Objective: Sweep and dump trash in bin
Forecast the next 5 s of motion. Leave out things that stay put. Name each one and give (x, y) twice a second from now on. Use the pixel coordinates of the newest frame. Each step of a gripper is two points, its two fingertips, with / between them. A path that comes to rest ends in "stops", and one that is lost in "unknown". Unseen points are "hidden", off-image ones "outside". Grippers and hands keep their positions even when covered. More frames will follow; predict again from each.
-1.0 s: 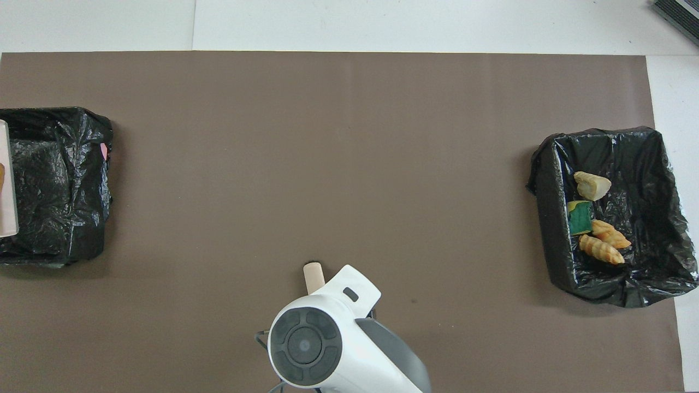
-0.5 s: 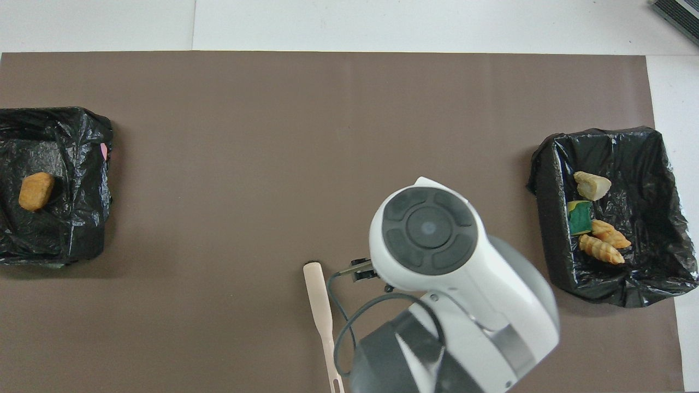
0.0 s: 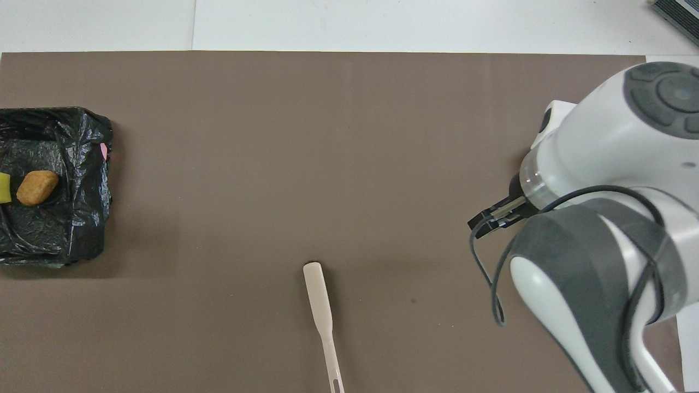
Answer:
pale pink dustpan: hidden hidden (11, 145) (58, 136) (163, 137) (260, 140) (318, 149) (333, 154) (332, 157) (332, 161) (332, 163)
robot's left gripper: outside outside outside outside (122, 210)/(105, 201) (244, 210)/(227, 206) (310, 211)/(296, 208) (321, 213)/(307, 210) (325, 218)/(311, 216) (331, 219)/(310, 217) (307, 199)/(265, 200)
robot's right gripper: (531, 203)/(483, 227) (603, 184)/(554, 204) (683, 178)/(626, 186) outside/(643, 183) outside/(636, 197) stops

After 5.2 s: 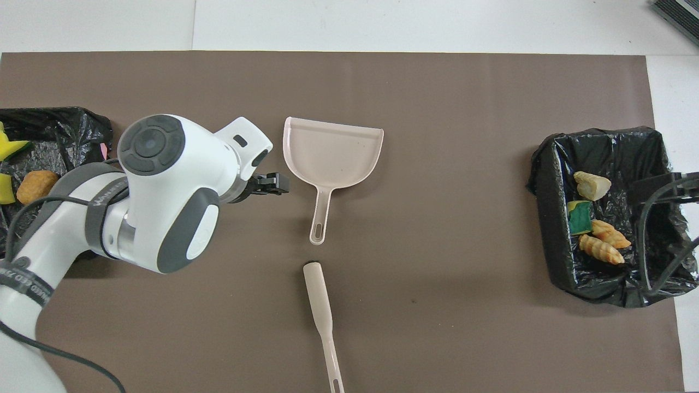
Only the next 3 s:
robot's left gripper: (277, 188)/(234, 191) (190, 192)/(144, 188) (127, 200)/(75, 194) (74, 194)/(13, 188) (73, 193)/(12, 187) (78, 191)/(18, 187) (69, 195)/(7, 188)

